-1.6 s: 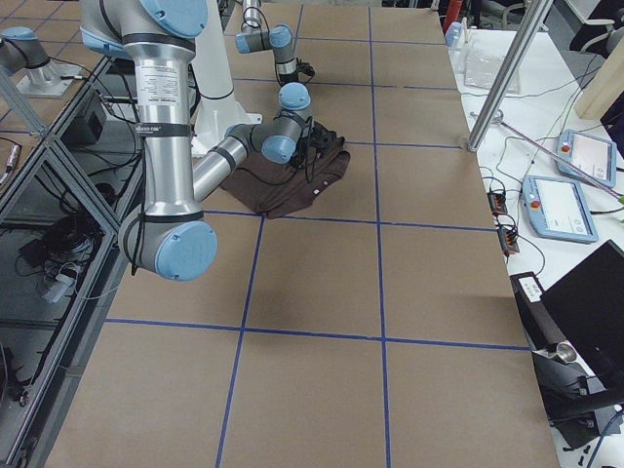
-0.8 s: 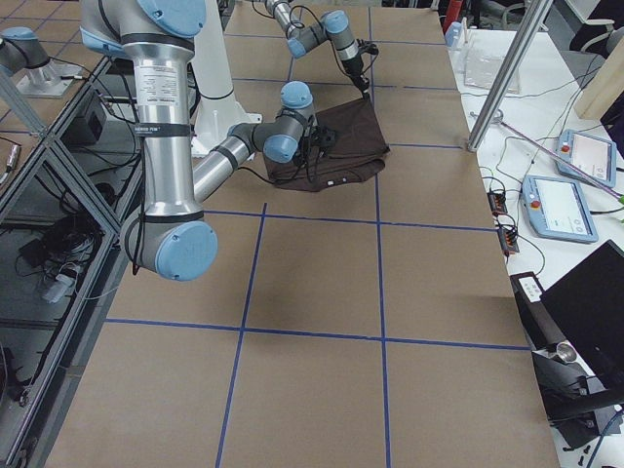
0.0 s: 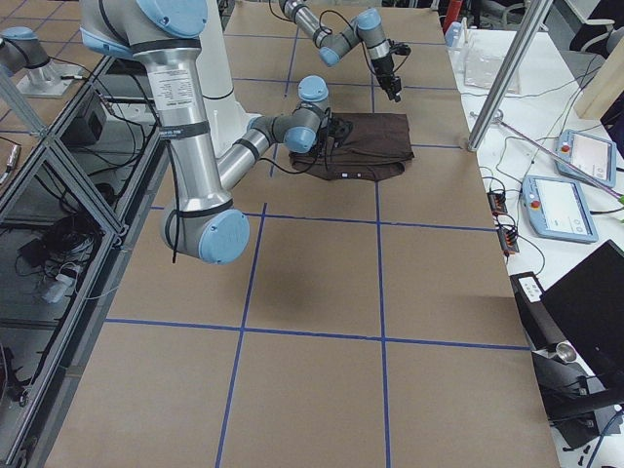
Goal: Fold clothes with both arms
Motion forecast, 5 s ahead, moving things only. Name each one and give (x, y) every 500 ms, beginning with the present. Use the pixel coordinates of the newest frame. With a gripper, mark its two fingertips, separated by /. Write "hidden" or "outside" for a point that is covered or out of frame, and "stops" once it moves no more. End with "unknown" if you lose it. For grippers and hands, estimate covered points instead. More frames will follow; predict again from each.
robot's left gripper: (391, 99)/(397, 101) (378, 91)/(383, 92) stops
robot's right gripper: (333, 137)/(320, 157) (324, 136)/(316, 154) (314, 139)/(315, 155) (310, 143)/(312, 153) (309, 149)/(310, 153) (309, 151)/(309, 151) (307, 156)/(307, 156) (299, 159)/(299, 159) (302, 153)/(300, 160) (306, 152)/(297, 162) (301, 158)/(291, 166)

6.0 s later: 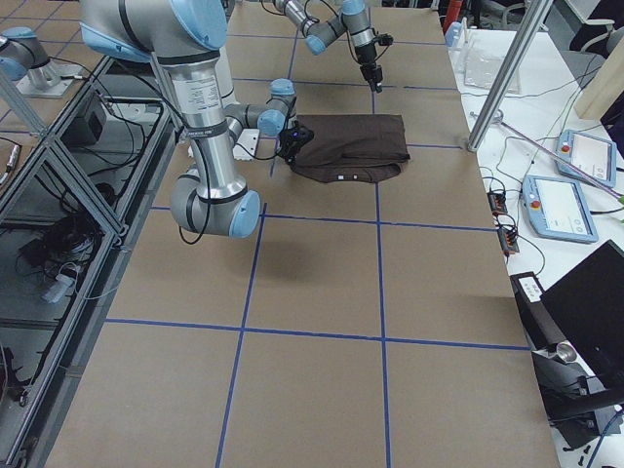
dark brown shirt: (347, 147) (346, 147) (345, 147) (344, 147) (343, 147) (343, 147) (340, 146) (335, 144) (330, 141) (338, 142) (343, 142)
robot's left gripper: (374, 92)/(379, 93) (373, 92)/(378, 93) (341, 97)/(347, 98) (307, 107)/(313, 108) (285, 115)/(291, 118) (283, 114)/(289, 118) (284, 115)/(288, 117) (285, 111)/(286, 111) (276, 92)/(276, 92) (309, 88)/(309, 88) (338, 90)/(339, 91)
robot's right gripper: (292, 164)/(291, 165) (291, 159)/(291, 159) (290, 151)/(290, 152) (288, 147)/(288, 147) (287, 148)/(287, 149) (287, 148)/(287, 149) (287, 148)/(287, 149) (287, 148)/(287, 148) (281, 137)/(281, 138) (316, 132)/(315, 133) (350, 133)/(349, 134)

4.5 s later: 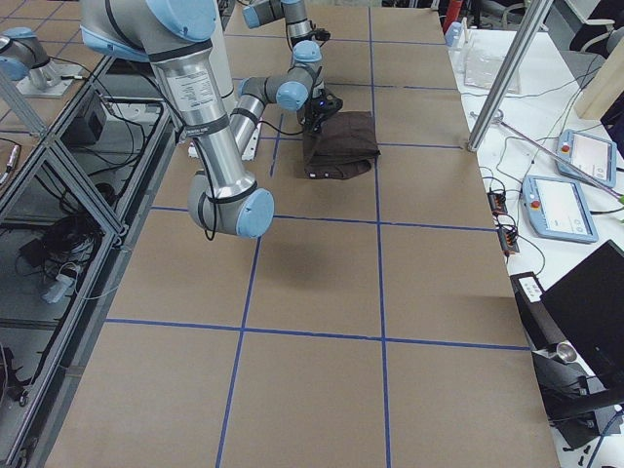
dark brown shirt: (338, 142) (343, 142) (348, 142) stops
robot's left gripper: (312, 88)/(312, 88) (339, 91)/(340, 91) (355, 95)/(355, 95) (379, 95)/(381, 97) (374, 90)/(379, 92) (369, 82)/(369, 82) (370, 47)/(370, 48) (379, 6)/(374, 17) outside/(365, 3) outside/(343, 4) outside/(342, 4)
robot's right gripper: (319, 132)/(318, 133) (352, 134)/(351, 134) (369, 137)/(368, 138) (397, 132)/(387, 141) (406, 123)/(390, 138) (404, 150)/(390, 168) (398, 207)/(391, 230) (384, 257)/(383, 285) (370, 273)/(371, 304) stops

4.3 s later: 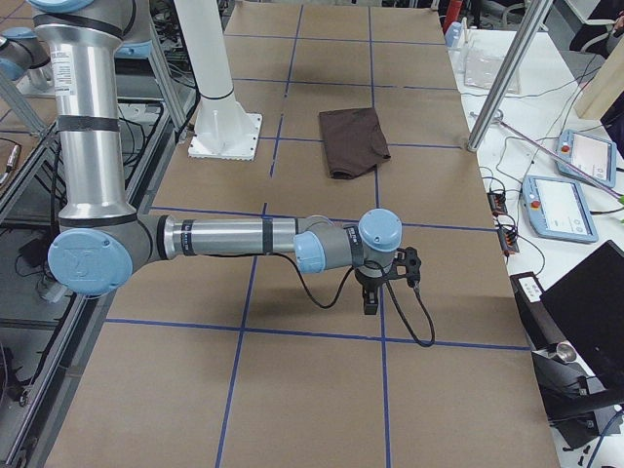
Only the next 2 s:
robot's right gripper: (366, 276)/(368, 308) (365, 277)/(368, 309) (365, 274)/(368, 306) (366, 266)/(370, 298) (375, 257)/(380, 289)

